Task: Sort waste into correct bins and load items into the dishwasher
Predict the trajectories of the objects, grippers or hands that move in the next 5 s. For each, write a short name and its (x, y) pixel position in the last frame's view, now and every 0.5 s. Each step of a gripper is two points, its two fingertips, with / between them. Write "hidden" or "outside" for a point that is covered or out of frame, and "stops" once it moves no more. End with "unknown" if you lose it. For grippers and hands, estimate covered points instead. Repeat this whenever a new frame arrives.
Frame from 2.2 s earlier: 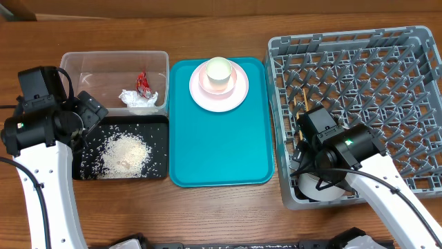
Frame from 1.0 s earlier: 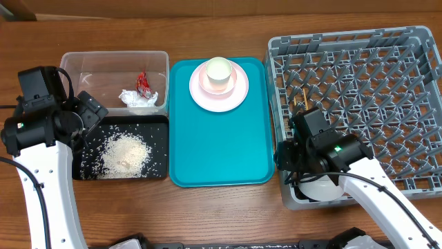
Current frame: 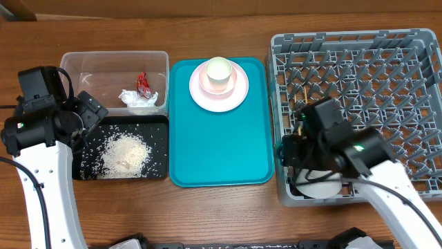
white cup: (219, 71) (219, 71) (219, 71) (219, 71) hidden hidden hidden hidden hidden (286, 23) (281, 56)
robot's right gripper: (280, 157)/(297, 158) (282, 143)/(298, 144) (247, 78)/(266, 75) (202, 62)/(223, 54) (190, 78)/(210, 66) (206, 79)/(218, 71) (211, 81)/(218, 77) (217, 86)/(218, 85) (219, 68)/(219, 68) (290, 30)/(290, 30) (290, 55)/(290, 55)

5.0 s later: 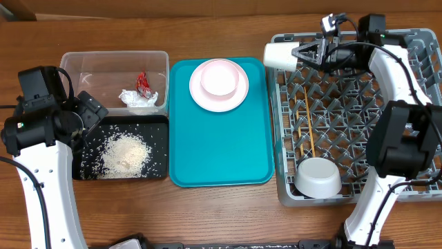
white cup: (281, 56) (280, 63) (280, 69) (287, 77) (294, 84) stops
small pink bowl: (220, 79) (220, 79) (220, 79) (220, 79) (220, 79) (220, 79) (220, 79) (228, 74) (241, 65) (254, 57) (283, 84)
robot's right gripper: (290, 55)/(290, 55) (289, 63)/(289, 63) (288, 70)/(288, 70) (300, 85)/(301, 88) (311, 72)/(318, 85) (254, 66)/(279, 61) (193, 93)/(220, 75) (206, 95)/(216, 89) (211, 96)/(211, 95) (234, 68)/(234, 68) (297, 82)/(297, 82)

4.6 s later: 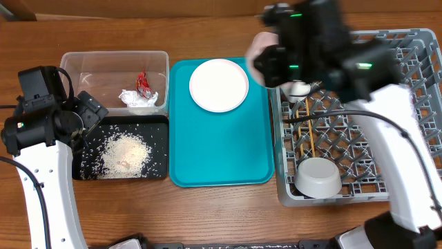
small pink bowl: (265, 58) (289, 93) (299, 116) (299, 127) (303, 133) stops
pink plate: (219, 85) (219, 85) (219, 85) (219, 85) (219, 85) (219, 85) (219, 85) (219, 85) (218, 85) (213, 87) (208, 93)
robot's right gripper: (265, 67)/(265, 67) (304, 87)/(304, 87) (303, 114)/(303, 114) (312, 116)/(311, 119) (332, 112)/(331, 124) (318, 76)/(332, 84) (220, 91)/(252, 81) (216, 88)/(246, 81) (221, 85)/(250, 80) (225, 95)/(244, 91) (231, 96)/(231, 96)

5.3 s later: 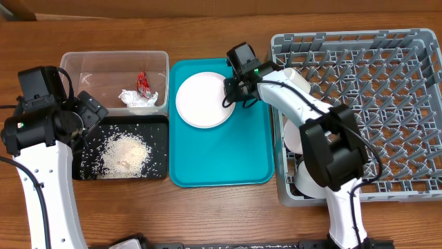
pink plate: (205, 100) (229, 55) (306, 53) (351, 71) (343, 84) (333, 87) stops
robot's right gripper: (231, 93)/(231, 93) (271, 47)/(271, 47) (361, 40)/(361, 40) (389, 65)/(389, 65) (383, 68)/(383, 68) (364, 67)/(382, 63) (324, 65)/(356, 59) (269, 58)/(304, 55) (263, 59)/(298, 57) (307, 50)/(351, 41) (425, 172)/outside

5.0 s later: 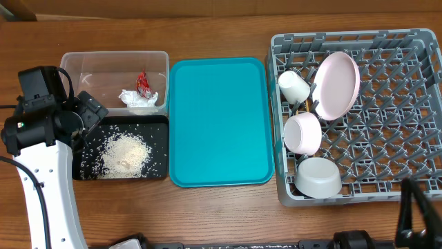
robot's left gripper: (67, 141)/(95, 110) (67, 141)/(95, 110) (67, 140)/(95, 110) (67, 140)/(95, 110) (67, 140)/(95, 110) (67, 140)/(95, 110) (69, 144)/(97, 114) (98, 182)/(130, 158) (101, 165)/(130, 146) (117, 140)/(145, 135) (123, 146)/(158, 146)
robot's right gripper: (425, 172)/outside (373, 146)/(423, 137) (334, 136)/(373, 129) (319, 140)/(353, 135) (315, 143)/(349, 138) stops

